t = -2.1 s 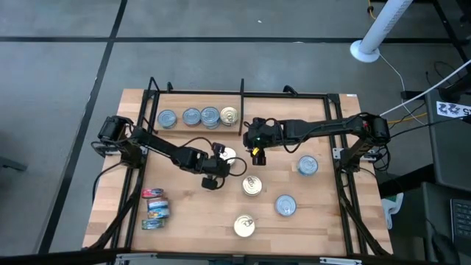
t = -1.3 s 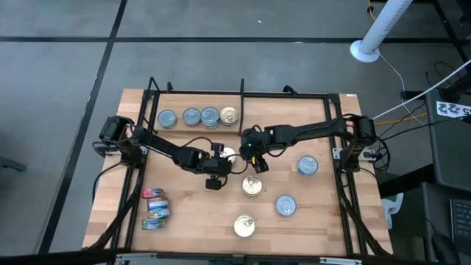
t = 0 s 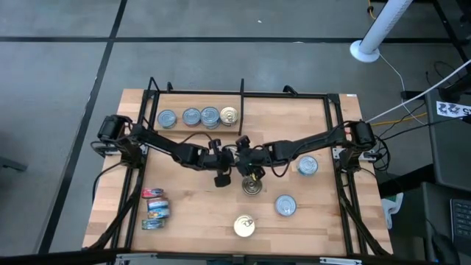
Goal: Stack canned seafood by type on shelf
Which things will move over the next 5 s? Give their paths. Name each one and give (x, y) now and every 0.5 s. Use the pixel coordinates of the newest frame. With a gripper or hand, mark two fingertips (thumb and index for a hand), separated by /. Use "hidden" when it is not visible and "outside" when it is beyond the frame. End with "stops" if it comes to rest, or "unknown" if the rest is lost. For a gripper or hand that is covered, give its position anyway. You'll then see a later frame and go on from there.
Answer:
robot's left gripper: (232, 162)/(232, 162) (233, 161)/(233, 161) (233, 160)/(233, 160) (235, 160)/(235, 160) (235, 161)/(235, 161) (235, 159)/(236, 166) (231, 156)/(230, 169) (230, 152)/(228, 165) stops

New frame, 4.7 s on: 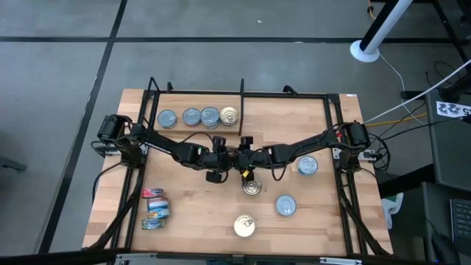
gold-lidded can: (233, 155) (233, 155) (233, 144) (230, 131) (225, 117) (227, 111) stops
robot's left gripper: (229, 153)/(228, 161) (230, 152)/(229, 161) (235, 145)/(234, 154) (226, 132)/(225, 140) (223, 117)/(222, 125) (227, 109)/(228, 118) (231, 111)/(231, 119) (229, 107)/(229, 116) stops
robot's right gripper: (235, 163)/(235, 151) (247, 155)/(246, 141) (264, 146)/(264, 132) (272, 143)/(274, 130) (269, 144)/(272, 131) (266, 146)/(269, 133) stops

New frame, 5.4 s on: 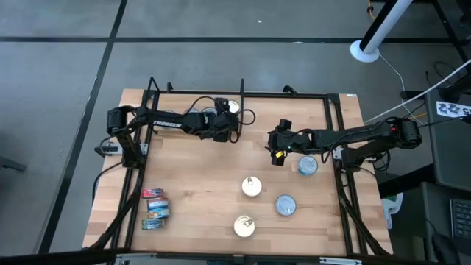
robot's left gripper: (230, 108)/(229, 120) (230, 112)/(230, 123) (231, 120)/(233, 133) (218, 135)/(222, 149) (176, 174)/(179, 187) (155, 183)/(156, 197) (147, 187)/(146, 201) (147, 186)/(147, 200) (146, 186)/(146, 197) (146, 188)/(146, 195) (149, 185)/(150, 192)

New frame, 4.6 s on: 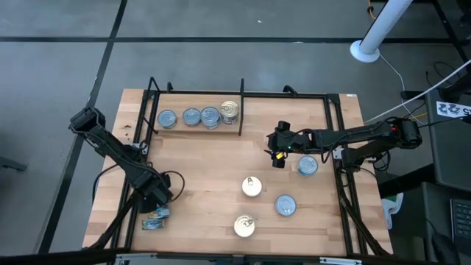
robot's left gripper: (147, 187)/(147, 195) (150, 183)/(152, 190) (163, 167)/(165, 174) (175, 153)/(177, 160) (184, 127)/(187, 134) (183, 111)/(186, 118) (185, 108)/(187, 114) (184, 108)/(186, 114) (184, 112)/(186, 118) stops

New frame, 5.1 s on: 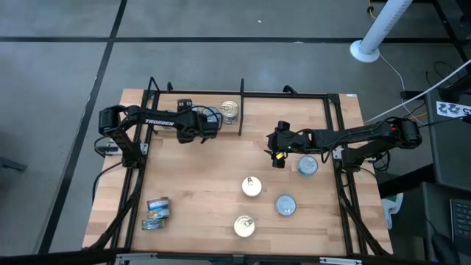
human hand: outside outside outside outside (34, 6)/(29, 11) outside outside outside (255, 29)/(251, 33) (383, 57)/(378, 62) (417, 75)/(407, 77)
robot's left gripper: (183, 110)/(184, 120) (186, 111)/(183, 121) (189, 111)/(183, 120) (188, 107)/(182, 115) (186, 110)/(181, 119) (184, 116)/(182, 126) (202, 129)/(204, 138) (228, 151)/(232, 162) (236, 169)/(243, 174) (238, 182)/(246, 185) (238, 182)/(245, 184)

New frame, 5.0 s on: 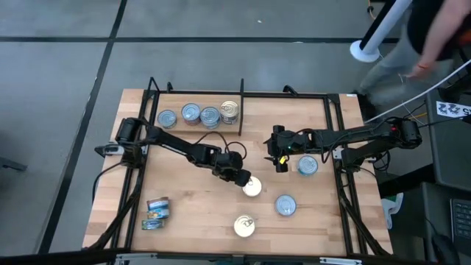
gold-lidded can: (252, 186) (252, 186) (253, 181) (253, 175) (253, 170) stops
robot's left gripper: (238, 182)/(245, 184) (241, 182)/(246, 184) (244, 180)/(244, 180) (245, 170)/(245, 170) (244, 166)/(244, 166) (244, 166)/(244, 166) (244, 167)/(245, 167) (245, 166)/(245, 166) (244, 167)/(245, 168) (244, 166)/(247, 170) (239, 165)/(241, 171)
robot's right gripper: (265, 157)/(264, 144) (264, 157)/(263, 144) (264, 157)/(263, 144) (264, 160)/(261, 146) (267, 175)/(260, 163) (265, 177)/(257, 166) (266, 178)/(258, 168) (261, 172)/(254, 164) (259, 170)/(255, 165) stops

